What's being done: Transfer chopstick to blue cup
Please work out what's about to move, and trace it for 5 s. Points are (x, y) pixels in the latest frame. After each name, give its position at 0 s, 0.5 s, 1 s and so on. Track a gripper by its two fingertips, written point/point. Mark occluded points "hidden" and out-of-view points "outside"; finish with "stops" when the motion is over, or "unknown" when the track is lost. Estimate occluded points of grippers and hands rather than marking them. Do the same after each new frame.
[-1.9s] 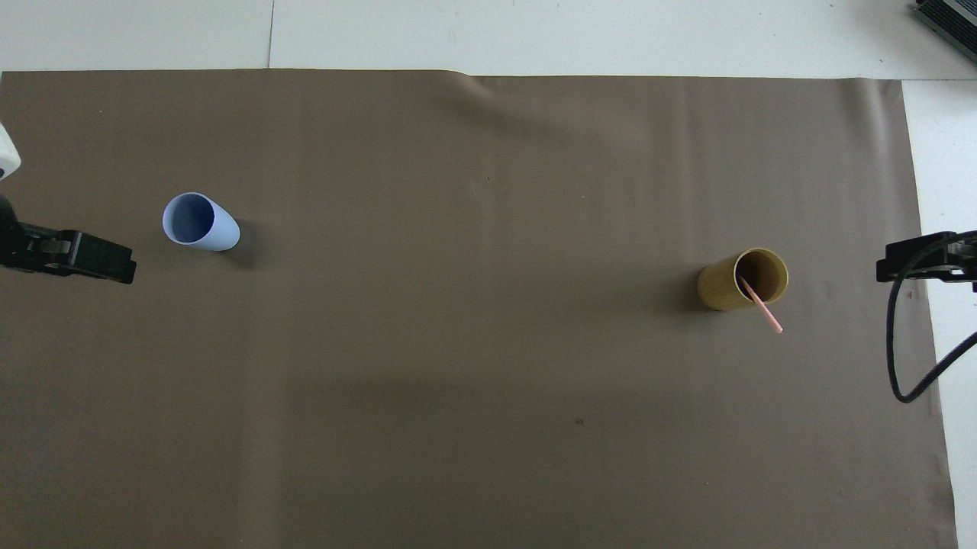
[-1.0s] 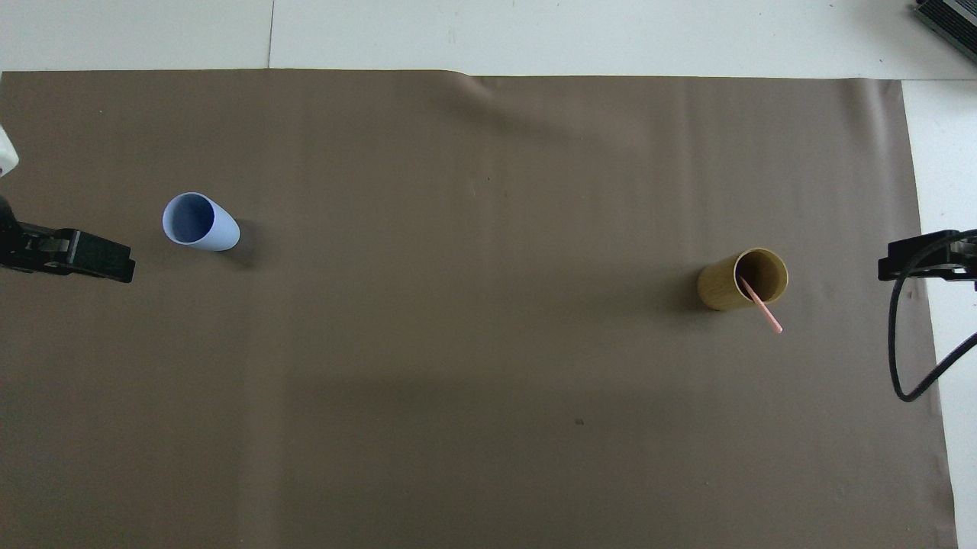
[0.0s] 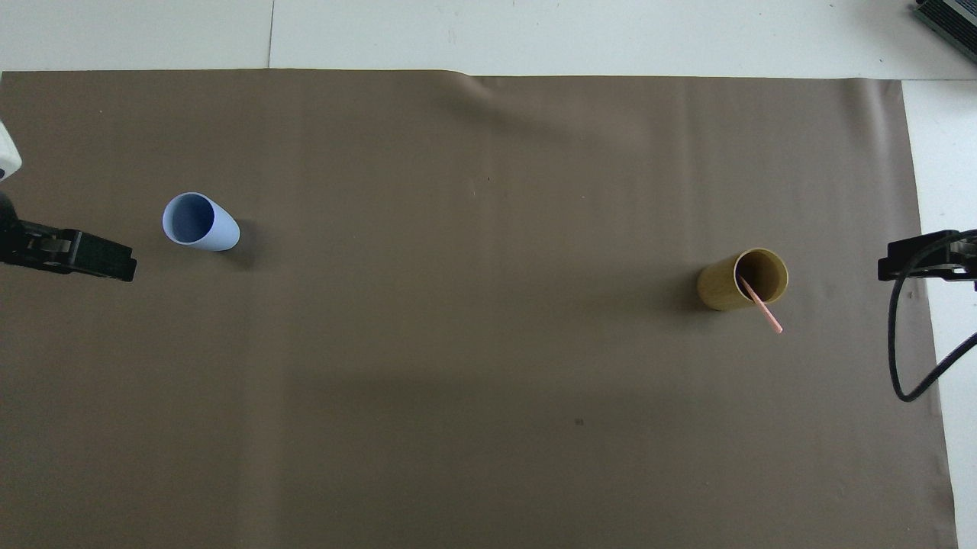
blue cup: (201, 223) (201, 223) (201, 223) (201, 223) (201, 223) (201, 223) (204, 219) (281, 219) (423, 279) (483, 315) (493, 323)
robot's left gripper: (125, 268)/(31, 257) (133, 263)/(42, 250) (129, 260)/(38, 247) (108, 222)/(21, 210) (132, 188)/(63, 179) (181, 204)/(125, 198) (177, 216)/(171, 215) (246, 215)/(243, 214) (407, 278)/(404, 278) (478, 316)/(465, 316) (489, 296)/(430, 298)
robot's right gripper: (975, 280)/(885, 270) (972, 281)/(882, 272) (975, 295)/(884, 285) outside/(890, 284) outside/(890, 284) outside/(891, 285) outside/(891, 290) outside/(890, 290) outside/(889, 290) (975, 296)/(888, 295) (975, 301)/(888, 300)

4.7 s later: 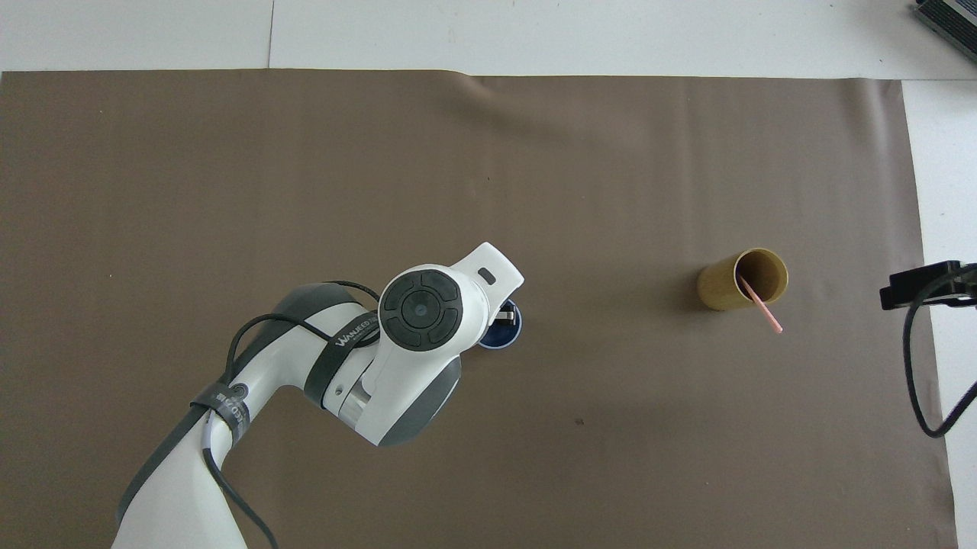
pink chopstick: (757, 300) (757, 300) (757, 300) (757, 300) (757, 300) (757, 300) (757, 300) (757, 300) (757, 297) (763, 293) (790, 302)
robot's left gripper: (485, 314)/(457, 314) (462, 288)/(400, 291) (331, 274)/(262, 273) (179, 235)/(90, 228) (124, 269)/(26, 262) (119, 282)/(22, 276) (124, 284)/(26, 276) (121, 280)/(23, 273) (106, 276)/(8, 272) (102, 276)/(4, 272) (93, 275)/outside
robot's right gripper: (975, 299)/(888, 298) (973, 302)/(886, 301) (947, 304)/(863, 300) (891, 305)/(816, 295) (846, 313)/(779, 297) (800, 322)/(740, 303) (802, 339)/(743, 318) (785, 346)/(748, 333) (766, 341)/(763, 340) (772, 337)/(769, 336) (815, 360)/(812, 359)

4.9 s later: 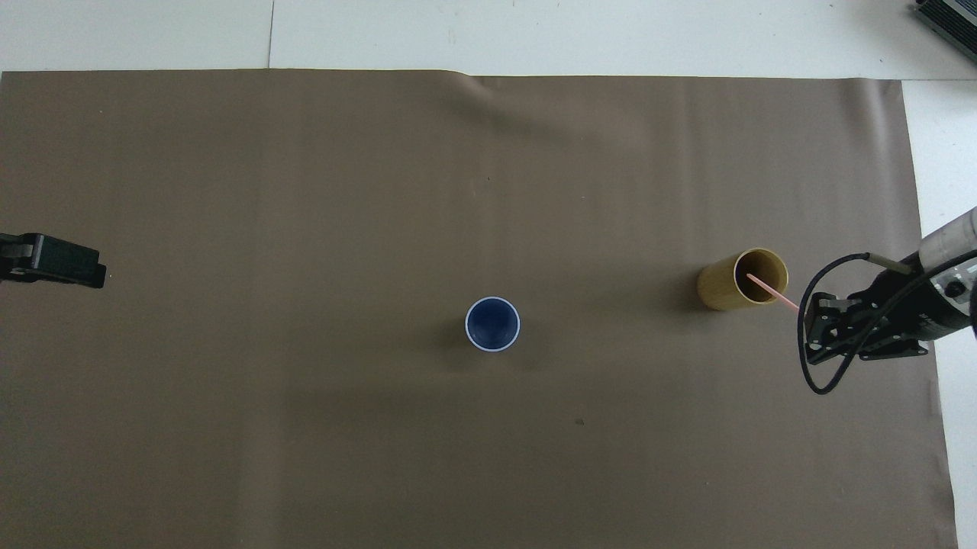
pink chopstick: (788, 300) (807, 314) (717, 322) (609, 326) (547, 328) hidden hidden hidden (466, 343) stops
robot's right gripper: (809, 356)/(806, 355) (830, 372)/(826, 370) (742, 387)/(738, 385) (589, 371)/(586, 368) (473, 359)/(470, 355) (452, 363)/(449, 359) (462, 368)/(460, 364) (465, 358)/(462, 355) (478, 373)/(452, 333) (573, 329)/(528, 269) (715, 272)/(646, 244)

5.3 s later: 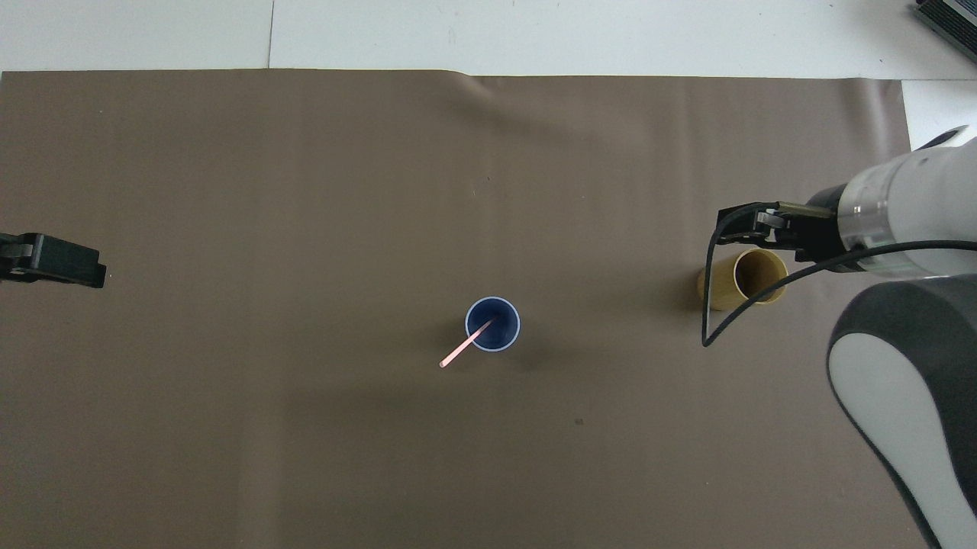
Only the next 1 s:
robot's right gripper: (802, 250)/(729, 236) (943, 249)/(854, 240) (971, 271)/(881, 259)

